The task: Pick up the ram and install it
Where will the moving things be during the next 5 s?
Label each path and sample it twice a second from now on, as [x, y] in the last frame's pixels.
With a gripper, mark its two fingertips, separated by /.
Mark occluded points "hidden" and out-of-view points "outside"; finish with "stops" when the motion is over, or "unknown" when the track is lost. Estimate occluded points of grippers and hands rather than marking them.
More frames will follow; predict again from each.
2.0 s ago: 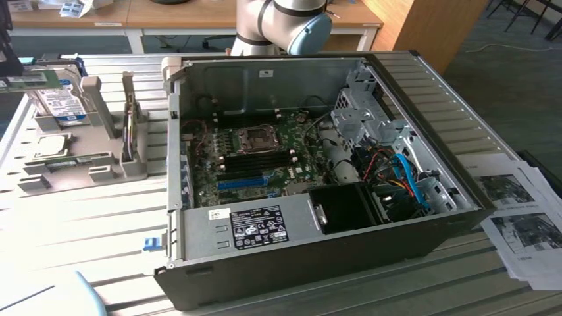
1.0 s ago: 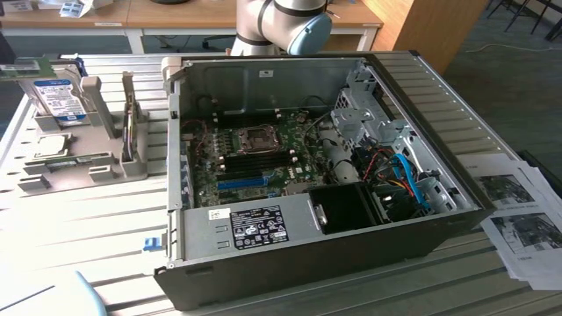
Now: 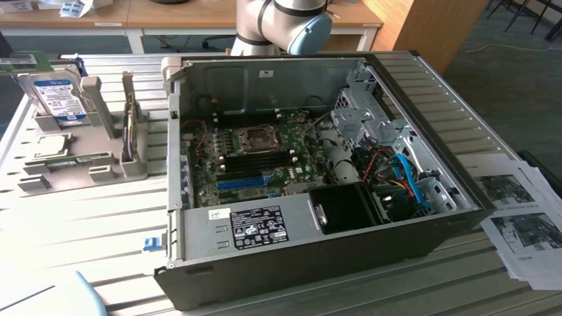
green RAM stick: [5, 65] [6, 64] [9, 64] [12, 63] [14, 63] [16, 63] [21, 63] [26, 63] [31, 62] [39, 62] [50, 62]
black robot gripper: [1, 58]/[4, 54] [4, 57]/[6, 54] [12, 57]/[14, 54] [17, 57]/[20, 54] [20, 57]/[23, 54] [23, 57]/[26, 53] [30, 57]/[33, 53] [38, 57]/[40, 53] [45, 56]/[47, 53] [54, 56]/[57, 53] [66, 56]/[69, 52]

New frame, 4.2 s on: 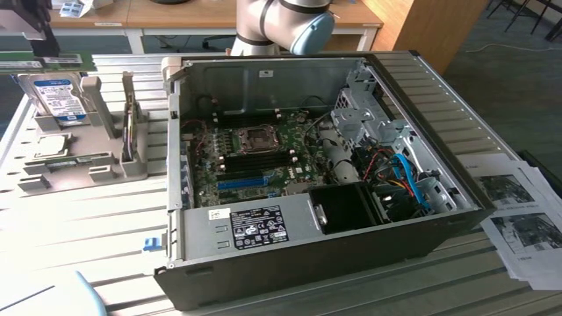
green RAM stick: [32, 62] [43, 62] [54, 62] [65, 62] [76, 61] [88, 61] [100, 61] [114, 61] [127, 60] [141, 60] [154, 60]
black robot gripper: [47, 56]/[50, 53] [59, 56]/[62, 52] [71, 56]/[73, 52] [83, 56]/[85, 52] [94, 55]/[97, 52] [107, 55]/[109, 52] [119, 55]/[121, 52] [133, 55]/[134, 51] [146, 54]/[147, 51] [159, 54]/[160, 51] [172, 54]/[173, 51]

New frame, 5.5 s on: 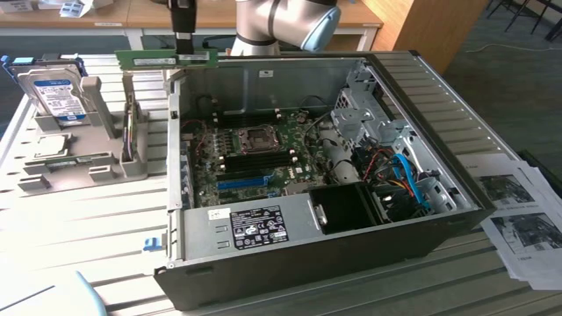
green RAM stick: [167, 60] [180, 59] [192, 59] [206, 59] [220, 58] [234, 58] [248, 58] [255, 58] [255, 59] [255, 62] [254, 66]
black robot gripper: [185, 54]/[186, 51] [198, 54]/[199, 51] [211, 54]/[212, 50] [224, 53]/[225, 50] [238, 53]/[239, 50] [252, 53]/[252, 49] [266, 53]/[266, 49] [273, 53]/[273, 49] [273, 54]/[273, 50] [273, 57]/[273, 53] [272, 61]/[272, 58]

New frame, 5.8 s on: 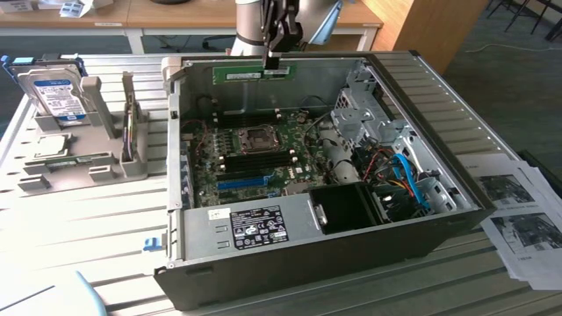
green RAM stick: [254, 75] [254, 79] [254, 83] [254, 86] [253, 87] [253, 88] [253, 89] [253, 91] [252, 95] [251, 99] [251, 102]
black robot gripper: [271, 69]/[271, 66] [271, 74]/[271, 70] [271, 78]/[271, 75] [270, 81]/[270, 77] [270, 82]/[270, 78] [270, 83]/[270, 79] [270, 84]/[270, 80] [270, 86]/[269, 83] [270, 90]/[269, 87] [269, 94]/[268, 91] [269, 98]/[268, 94]

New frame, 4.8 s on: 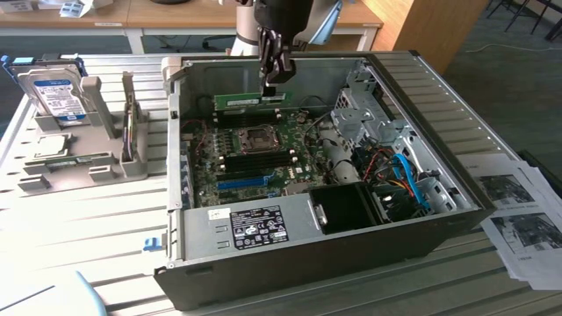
green RAM stick: [251, 101] [251, 103] [251, 106] [250, 108] [250, 112] [250, 115] [250, 118] [249, 122] [249, 124] stops
black robot gripper: [269, 97]/[268, 93] [269, 99]/[268, 95] [268, 101]/[268, 98] [268, 104]/[267, 100] [268, 107]/[267, 104] [267, 111]/[266, 107] [267, 115]/[266, 111] [266, 118]/[265, 115] [266, 121]/[265, 117] stops

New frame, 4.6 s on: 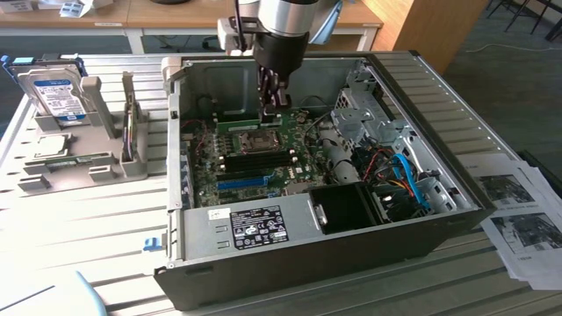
green RAM stick: [249, 126] [250, 129] [251, 131] [251, 132] [253, 131] [256, 131] [256, 131] [256, 132] [256, 135] stops
black robot gripper: [267, 123]/[266, 119] [268, 125]/[267, 121] [268, 126]/[267, 123] [269, 127]/[268, 124] [271, 127]/[270, 124] [273, 127]/[272, 124] [274, 127]/[273, 124] [274, 129]/[273, 125] [274, 131]/[273, 128] stops

